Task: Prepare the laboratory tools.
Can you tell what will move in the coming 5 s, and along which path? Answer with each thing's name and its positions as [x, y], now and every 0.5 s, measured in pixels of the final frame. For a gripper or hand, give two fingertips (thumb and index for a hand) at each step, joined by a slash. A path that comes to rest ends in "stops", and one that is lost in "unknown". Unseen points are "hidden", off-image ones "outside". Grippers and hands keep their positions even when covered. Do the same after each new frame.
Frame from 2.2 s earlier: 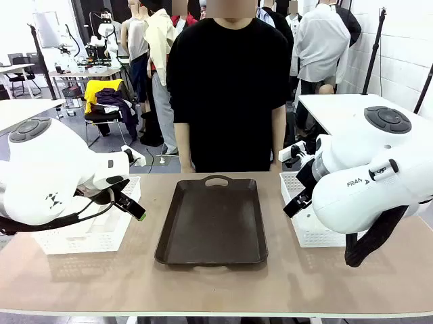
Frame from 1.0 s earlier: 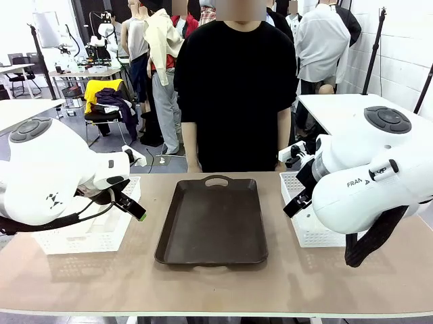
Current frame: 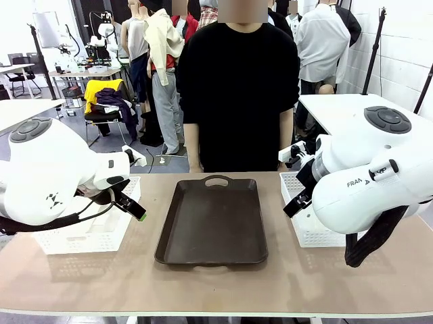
hand on the right: [278, 174]/[281, 184] [279, 174]/[282, 184] [280, 174]/[283, 184] [281, 174]/[284, 184] [281, 174]/[284, 184] [279, 174]/[283, 183] [278, 173]/[281, 182] [282, 173]/[286, 183] [296, 170]/[301, 178] [314, 168]/[321, 175] [325, 161]/[332, 165]
robot's left gripper: [144, 218]/[122, 204] [144, 217]/[122, 203] [147, 178]/[124, 166] [130, 134]/[108, 132] [90, 100]/[74, 113] [71, 101]/[59, 122] [69, 123]/[61, 149] [74, 146]/[65, 171] [81, 138]/[80, 167] [73, 136]/[81, 171] [76, 141]/[78, 176]
robot's right gripper: [311, 199]/[288, 215] [310, 198]/[288, 214] [316, 168]/[292, 177] [347, 158]/[326, 153] [359, 150]/[351, 133] [361, 174]/[354, 148] stops

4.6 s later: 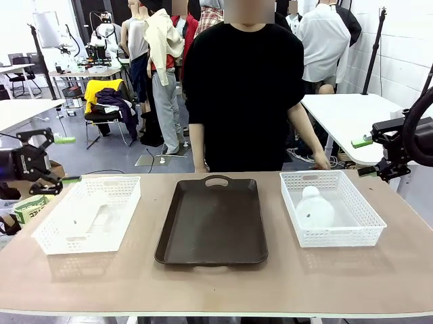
hand on the left: [208, 176]/[203, 186] [208, 176]/[203, 185] [208, 176]/[204, 185] [208, 176]/[203, 185] [208, 176]/[204, 185] [203, 176]/[199, 185] [198, 177]/[193, 186] stops
hand on the right: [318, 168]/[325, 174] [326, 159]/[333, 162] [335, 150]/[341, 151] [319, 144]/[327, 153] [301, 143]/[312, 162] [293, 140]/[306, 161] [288, 139]/[301, 160] [285, 139]/[299, 160] stops
robot's right gripper: [358, 174]/[352, 146] [358, 174]/[352, 146] [358, 174]/[352, 146] [358, 174]/[352, 146] [358, 174]/[352, 146] [359, 174]/[353, 146] [369, 144]/[345, 125] [360, 167]/[328, 158] [343, 179]/[312, 171] [341, 189]/[311, 181] [341, 186]/[311, 178]

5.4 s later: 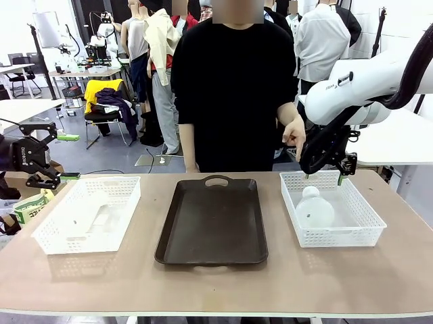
hand on the right: [284, 141]/[298, 161] [283, 141]/[296, 161] [281, 141]/[293, 161] [280, 141]/[292, 161] [276, 141]/[289, 159] [275, 154]/[284, 168] [275, 172]/[279, 181] stops
robot's right gripper: [339, 185]/[309, 178] [330, 194]/[302, 188] [326, 195]/[298, 190] [324, 196]/[296, 191] [325, 199]/[298, 194] [320, 201]/[304, 199] [323, 201]/[306, 199] stops

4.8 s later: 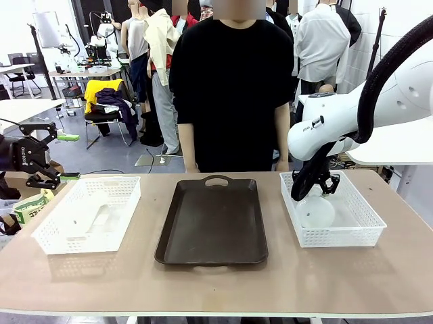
translucent conical flask with white cap: [315, 208] [318, 203] [321, 196] [326, 193] [330, 191] [329, 192] [329, 192] [302, 183] [263, 181] [226, 196] [218, 205]
hand on the left: [198, 178]/[194, 187] [198, 178]/[194, 187] [199, 177]/[194, 186] [204, 163]/[197, 169] [210, 141]/[202, 142] [221, 163]/[207, 182] [219, 161]/[203, 178] [212, 159]/[197, 176] [204, 159]/[187, 168] [185, 153]/[159, 138] [182, 157]/[153, 131]
hand on the right: [276, 172]/[280, 182] [276, 172]/[280, 182] [275, 172]/[279, 182] [279, 171]/[283, 181] [287, 170]/[291, 180] [286, 170]/[290, 180] [288, 171]/[292, 180] [284, 171]/[288, 180] [282, 170]/[286, 179] [286, 169]/[290, 179] [288, 169]/[292, 179]
robot's right gripper: [322, 201]/[306, 199] [326, 194]/[310, 190] [327, 183]/[310, 178] [329, 181]/[310, 176] [333, 178]/[314, 173] [333, 178]/[314, 174] [332, 178]/[313, 174] [310, 164]/[291, 160] [262, 167]/[244, 164] [227, 185]/[211, 183] [223, 191]/[207, 190]

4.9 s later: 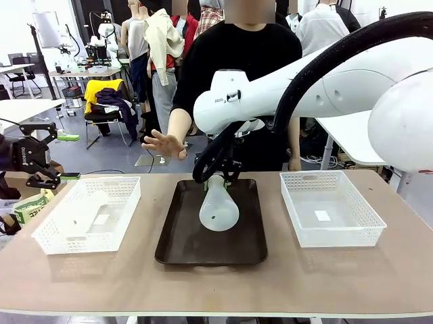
translucent conical flask with white cap: [219, 205] [218, 206] [218, 206] [218, 206] [218, 206] [218, 206] [218, 206] [218, 205] [217, 201] [218, 187] [218, 182]
hand on the left: [182, 158]/[153, 132] [181, 155]/[152, 128] [177, 160]/[150, 131] [173, 159]/[142, 132] [180, 153]/[144, 160] [177, 150]/[160, 175] [176, 162]/[160, 170] [175, 167]/[163, 164] [175, 145]/[175, 159] [187, 159]/[185, 168] [191, 172]/[186, 181]
hand on the right: [288, 169]/[292, 179] [288, 169]/[292, 179] [285, 169]/[289, 179] [284, 169]/[288, 179] [288, 169]/[292, 179] [290, 169]/[294, 179] [289, 169]/[293, 179] [287, 170]/[291, 179] [283, 170]/[287, 179] [276, 171]/[280, 180] [272, 171]/[276, 180]
robot's right gripper: [223, 191]/[207, 189] [222, 192]/[206, 190] [223, 192]/[206, 190] [223, 192]/[206, 190] [223, 192]/[206, 190] [223, 192]/[206, 190] [223, 192]/[206, 190] [223, 192]/[206, 190] [220, 186]/[203, 184] [209, 167]/[193, 166] [202, 161]/[193, 161]

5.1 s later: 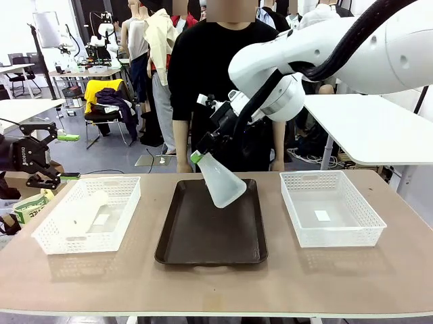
translucent conical flask with white cap: [219, 182] [218, 182] [218, 182] [212, 174] [207, 173] [204, 172] [203, 176] [202, 182] [206, 183] stops
hand on the right: [271, 171]/[275, 180] [265, 171]/[269, 181] stops
robot's right gripper: [201, 159]/[193, 160] [200, 160]/[193, 161] [199, 161]/[195, 163] [194, 153]/[195, 160] [192, 150]/[193, 158] [195, 147]/[196, 155] [197, 152]/[198, 158] [194, 159]/[195, 165] [196, 158]/[198, 165] [202, 157]/[204, 165] [203, 160]/[205, 167]

